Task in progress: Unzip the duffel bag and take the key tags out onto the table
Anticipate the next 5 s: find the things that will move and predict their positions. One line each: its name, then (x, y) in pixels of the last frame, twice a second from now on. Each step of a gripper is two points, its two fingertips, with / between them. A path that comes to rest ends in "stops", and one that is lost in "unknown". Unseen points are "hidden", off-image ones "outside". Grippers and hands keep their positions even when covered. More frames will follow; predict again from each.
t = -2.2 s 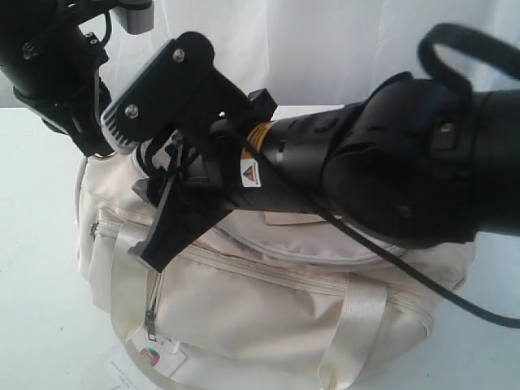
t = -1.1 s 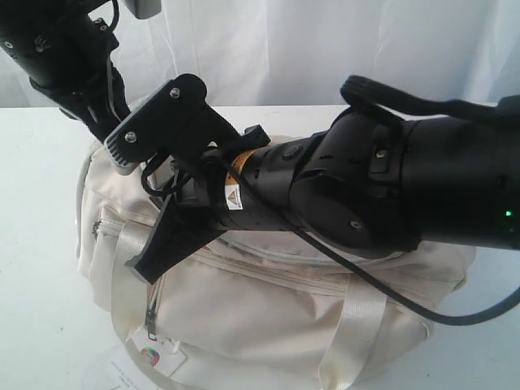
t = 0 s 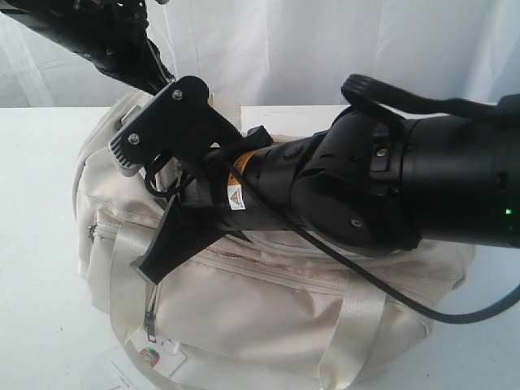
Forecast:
beige duffel bag: (272, 242) (272, 242) (272, 242) (272, 242) (272, 242) (272, 242) (272, 241) (272, 239) (272, 235) (273, 227) (273, 218)
robot's left gripper: (160, 72)/(165, 75) (141, 43)/(175, 66) (91, 24)/(120, 43) outside outside outside outside stops
robot's right gripper: (161, 207)/(163, 205) (164, 212)/(166, 210) (167, 214)/(168, 213) (177, 202)/(212, 170) (203, 235)/(231, 200) (210, 226)/(234, 191) (196, 200)/(221, 165) (204, 199)/(207, 195) (237, 116)/(238, 114) (262, 54)/(263, 53) (267, 15)/(268, 14)

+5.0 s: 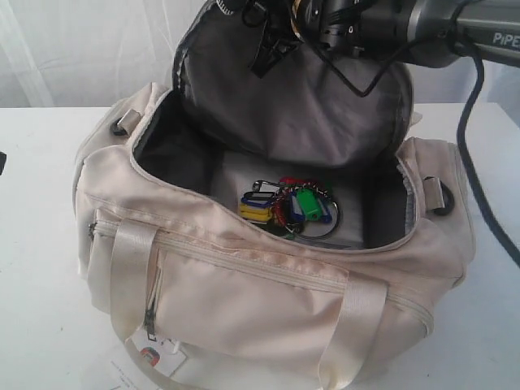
beige duffel bag: (273, 218) (273, 222) (273, 227) (273, 227) (273, 230) stops
robot's right gripper: (267, 15)/(268, 14) (272, 57)/(288, 31) (330, 35)/(336, 30) (294, 124)/(294, 124) (322, 210)/(322, 210) (312, 221)/(312, 221) (340, 213)/(340, 213) (315, 143)/(315, 143) (380, 99)/(380, 99) (322, 179)/(322, 179) (319, 206)/(347, 197)

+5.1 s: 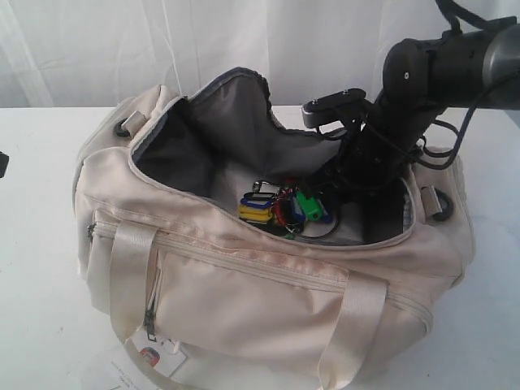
ring of coloured key tags: (288, 210) (299, 195) (302, 169) (299, 163) (369, 184) (458, 260) (440, 282) (367, 234) (211, 262) (75, 302) (94, 299)
robot's left gripper: outside/(0, 163) outside/(0, 163) outside/(0, 163) outside/(0, 163) outside/(0, 163) outside/(0, 163) outside/(0, 163) outside/(0, 163) outside/(0, 163) outside outside
robot's right gripper: (323, 209)/(351, 199) (329, 220)/(334, 219) (329, 155)/(333, 154) (320, 161)/(325, 160) (382, 147)/(388, 145) (508, 229)/(514, 227) (487, 274)/(493, 273) (447, 229)/(454, 227) (181, 237)/(187, 234) (101, 278)/(107, 274) (124, 304)/(129, 301)

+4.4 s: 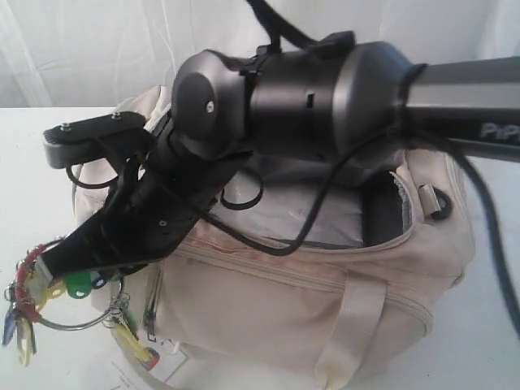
beige duffel bag: (273, 233) (279, 232) (286, 230) (290, 229) (291, 229) (291, 229) (290, 229) (288, 228) stops
ring of coloured key tags: (71, 302) (90, 299) (108, 296) (112, 306) (92, 336) (78, 343) (70, 342) (69, 339) stops
robot's right gripper: (103, 272)/(109, 269) (117, 303)/(123, 299) (156, 288)/(161, 287) (103, 303)/(109, 299) (102, 324)/(107, 320) (105, 319)/(126, 303) (97, 301)/(132, 276) (153, 171)/(154, 170) (325, 105)/(325, 105) (362, 72)/(362, 72) (374, 66)/(374, 66)

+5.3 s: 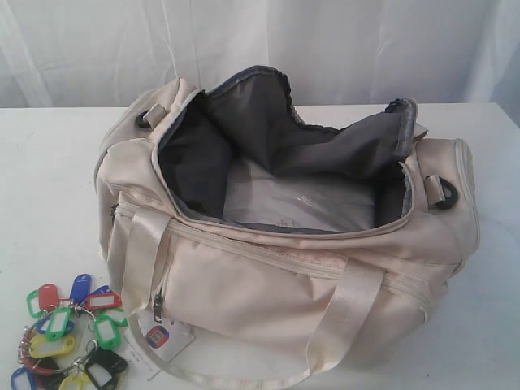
robot's right gripper: outside outside outside outside (486, 303)/(486, 303) (474, 349)/(474, 349) (476, 347)/(476, 347) outside outside stops

